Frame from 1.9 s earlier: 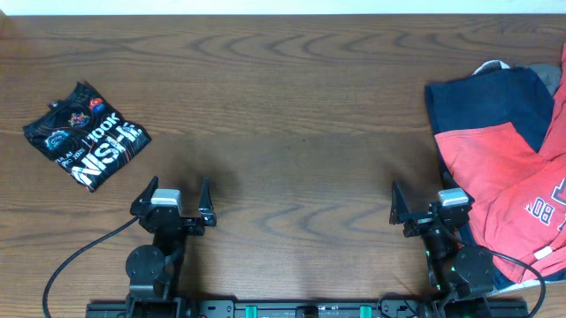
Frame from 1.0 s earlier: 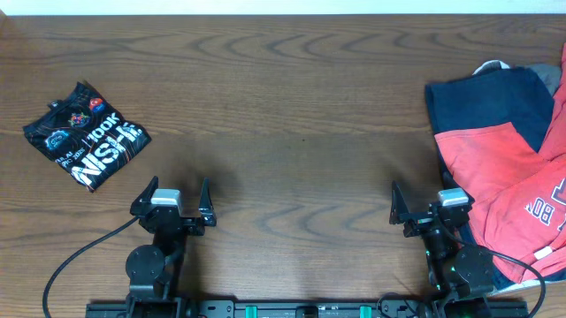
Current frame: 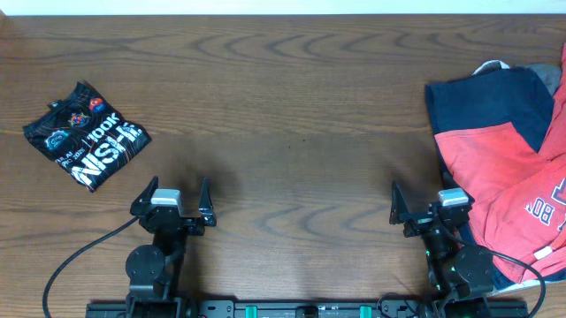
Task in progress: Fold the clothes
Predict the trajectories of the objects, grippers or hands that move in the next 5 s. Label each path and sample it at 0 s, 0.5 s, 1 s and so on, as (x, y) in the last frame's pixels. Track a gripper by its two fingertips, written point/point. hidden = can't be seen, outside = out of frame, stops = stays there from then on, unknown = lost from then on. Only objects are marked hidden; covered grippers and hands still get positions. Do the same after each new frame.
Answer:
red printed T-shirt: (522, 191) (522, 191) (522, 191) (522, 191) (522, 191) (522, 191) (522, 191) (524, 177) (516, 139) (485, 123) (456, 133)
robot's left gripper: (159, 178)/(206, 180) (159, 178)/(206, 180) (159, 178)/(206, 180) (166, 188)/(209, 186) (160, 183)/(205, 178) (166, 192)/(210, 185) (166, 192)/(210, 185) (165, 186)/(210, 179) stops
robot's right gripper: (394, 182)/(441, 174) (394, 182)/(441, 174) (394, 182)/(441, 174) (394, 183)/(439, 177) (398, 174)/(445, 172) (420, 161)/(463, 168) (448, 170)/(463, 175) (457, 170)/(457, 170) (462, 73)/(462, 73) (383, 104)/(383, 104) (291, 126)/(291, 126)

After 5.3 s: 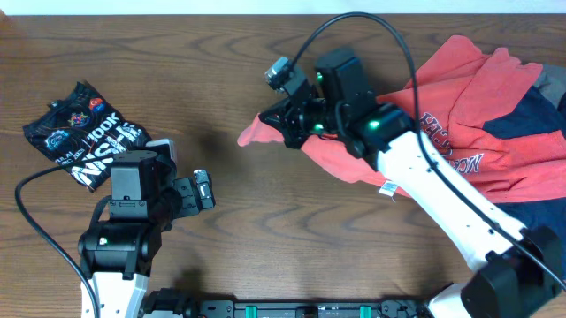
red printed T-shirt: (444, 134) (429, 139) (429, 139) (429, 139) (407, 136) (353, 129) (299, 121) (278, 118) stops
robot's left gripper: (165, 184)/(210, 177) (167, 179)/(210, 170) (221, 176)/(256, 164) (286, 190)/(319, 178) (324, 177)/(325, 177) (190, 95)/(195, 90) (215, 177)/(244, 153) (286, 195)/(317, 176) (317, 190)/(332, 179) (311, 185)/(325, 176) (308, 173)/(314, 169)
robot's right gripper: (261, 116)/(261, 116) (315, 107)/(359, 98) (413, 120)/(463, 128) (429, 126)/(478, 138) (428, 131)/(478, 143) (433, 132)/(483, 145) (432, 133)/(481, 147) (432, 136)/(481, 149) stops

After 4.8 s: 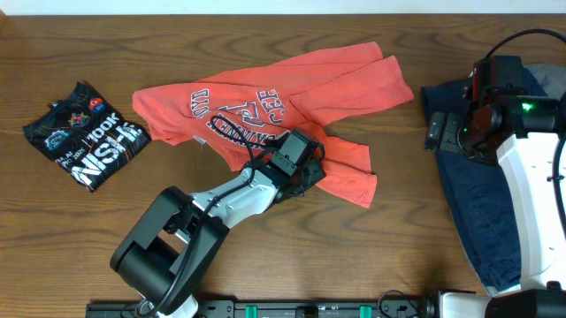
red printed T-shirt: (278, 118) (275, 120) (269, 133) (266, 135) (266, 135) (266, 135) (266, 135) (266, 135) (266, 135) (263, 142) (263, 144)
robot's left gripper: (306, 178)/(321, 169) (304, 183)/(305, 182) (234, 239)/(236, 238) (219, 238)/(224, 237) (219, 248)/(242, 237) (229, 255)/(250, 244) (232, 238)/(253, 227) (232, 241)/(248, 233) (230, 246)/(241, 240) (226, 258)/(227, 258) (223, 259)/(227, 258)
robot's right gripper: (431, 139)/(481, 152) (431, 140)/(481, 153) (431, 143)/(480, 156) (423, 146)/(471, 158) stops

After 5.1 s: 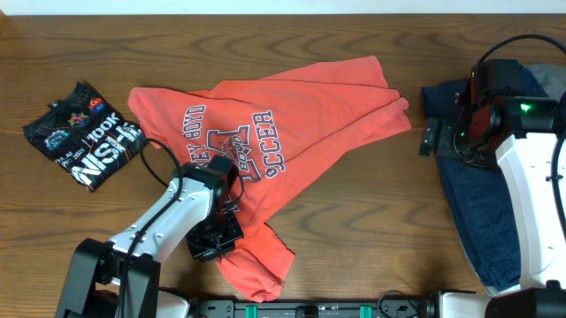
red printed T-shirt: (263, 144) (263, 144) (263, 144) (262, 144) (258, 142) (253, 138) (251, 139) (249, 140) (249, 140) (264, 138) (270, 142)
robot's left gripper: (223, 260)/(227, 258) (217, 269)/(230, 262) (216, 268)/(228, 263) (221, 266)/(222, 266) (198, 241)/(199, 241) (144, 217)/(145, 216) (141, 213)/(142, 212) (141, 213)/(142, 212) (141, 211)/(142, 210) (130, 190)/(131, 189) (129, 165)/(130, 164)
robot's right gripper: (423, 146)/(471, 157) (423, 146)/(471, 157) (423, 146)/(471, 158) (423, 147)/(471, 159) (415, 143)/(462, 154) (386, 114)/(418, 122) (371, 129)/(400, 140) (388, 136)/(398, 140) (405, 132)/(405, 132) (442, 107)/(442, 107) (448, 139)/(448, 139)

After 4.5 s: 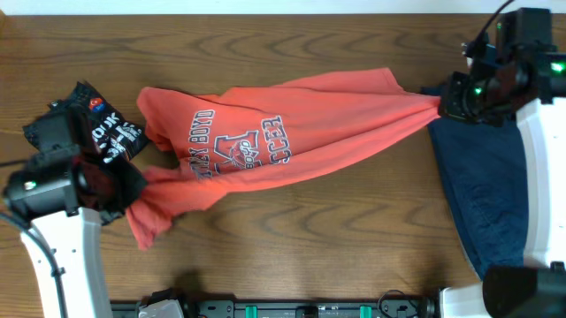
red printed T-shirt: (264, 138) (270, 142) (277, 147) (277, 147) (277, 147) (277, 147) (277, 147) (277, 147) (283, 139) (279, 117) (295, 126)
robot's left gripper: (130, 190)/(131, 189) (129, 165)/(130, 164) (139, 148)/(140, 147) (142, 149)/(143, 148) (142, 149)/(143, 148) (142, 149)/(143, 148) (142, 149)/(143, 148) (142, 149)/(143, 148) (142, 140)/(142, 140) (98, 85)/(99, 84) (41, 86)/(42, 85)
robot's right gripper: (442, 107)/(442, 107) (448, 139)/(448, 139) (383, 110)/(394, 113) (394, 138)/(407, 144) (389, 142)/(402, 148) (384, 145)/(395, 152) (383, 137)/(394, 144) (391, 138)/(391, 138) (405, 106)/(405, 106) (473, 59)/(473, 59) (556, 64)/(556, 64)

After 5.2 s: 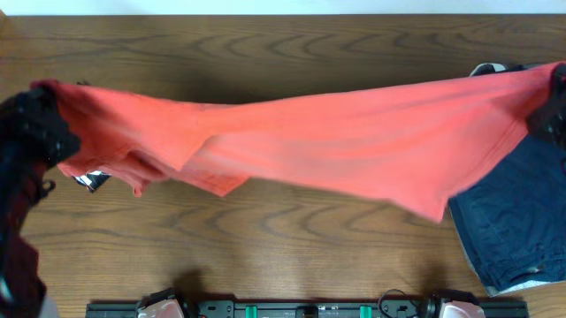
red printed T-shirt: (310, 140) (281, 138) (258, 42) (264, 69) (269, 95) (274, 122) (274, 143) (268, 128) stops
robot's left gripper: (47, 84)/(48, 83) (92, 30)/(93, 29) outside (77, 21)/(78, 20) (145, 139)/(145, 138) (147, 213)/(148, 213) (138, 225)/(138, 224) (131, 181)/(132, 180) (141, 150)/(141, 149) (147, 138)/(151, 135) (162, 158)/(177, 146)
robot's right gripper: (555, 65)/(555, 65) (464, 39)/(464, 39) outside (496, 11)/(496, 11) (433, 137)/(433, 137) (428, 187)/(428, 187) (448, 189)/(448, 189) (435, 139)/(435, 139) (409, 121)/(409, 121) (401, 108)/(406, 109) (404, 135)/(419, 139)

